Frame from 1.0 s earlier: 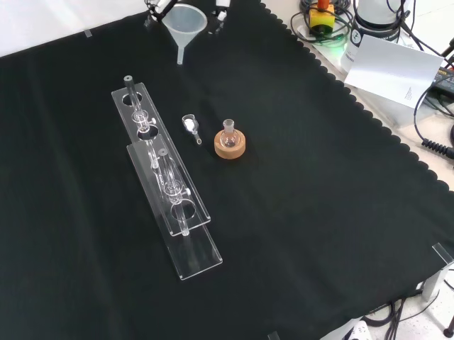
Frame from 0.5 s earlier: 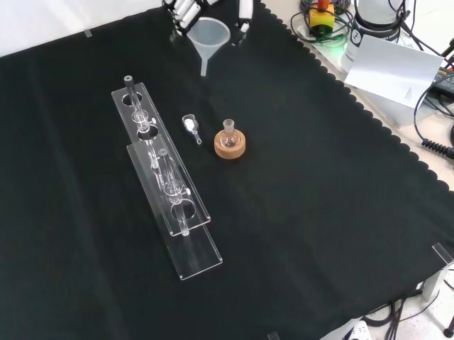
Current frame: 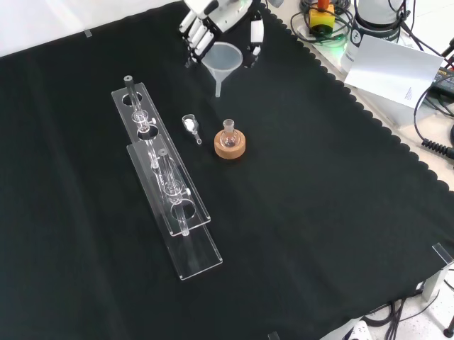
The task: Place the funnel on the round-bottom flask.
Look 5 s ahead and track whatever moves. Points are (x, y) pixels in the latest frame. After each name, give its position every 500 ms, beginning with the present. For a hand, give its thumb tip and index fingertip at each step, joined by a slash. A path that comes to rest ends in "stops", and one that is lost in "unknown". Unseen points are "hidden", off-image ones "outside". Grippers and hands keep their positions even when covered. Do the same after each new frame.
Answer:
translucent plastic funnel: (221, 63) (228, 77) (230, 82) (228, 83) (232, 92) (233, 93) (233, 95) (232, 95) (231, 96) stops
white five-fingered robot hand: (247, 66)/(196, 61) (253, 78)/(204, 78) (255, 83)/(206, 83) (252, 84)/(204, 84) (256, 93)/(208, 95) (257, 94)/(209, 96) (257, 96)/(209, 98) (255, 97)/(208, 99) (255, 99)/(208, 101) stops

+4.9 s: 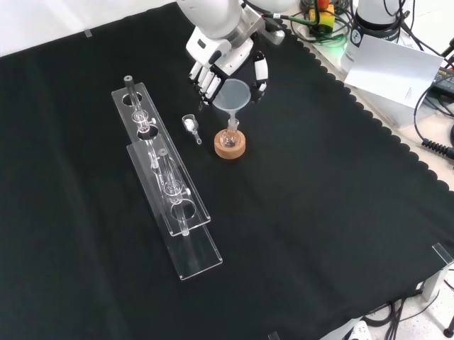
translucent plastic funnel: (231, 98) (231, 99) (231, 100) (230, 101) (231, 103) (231, 103) (232, 105) (232, 107) stops
white five-fingered robot hand: (255, 101)/(208, 103) (255, 101)/(209, 103) (254, 103)/(208, 103) (253, 103)/(206, 103) (253, 106)/(208, 106) (254, 107)/(209, 107) (255, 108)/(209, 108) (255, 109)/(208, 109) (255, 110)/(207, 110) (256, 110)/(207, 110) (260, 108)/(208, 107)

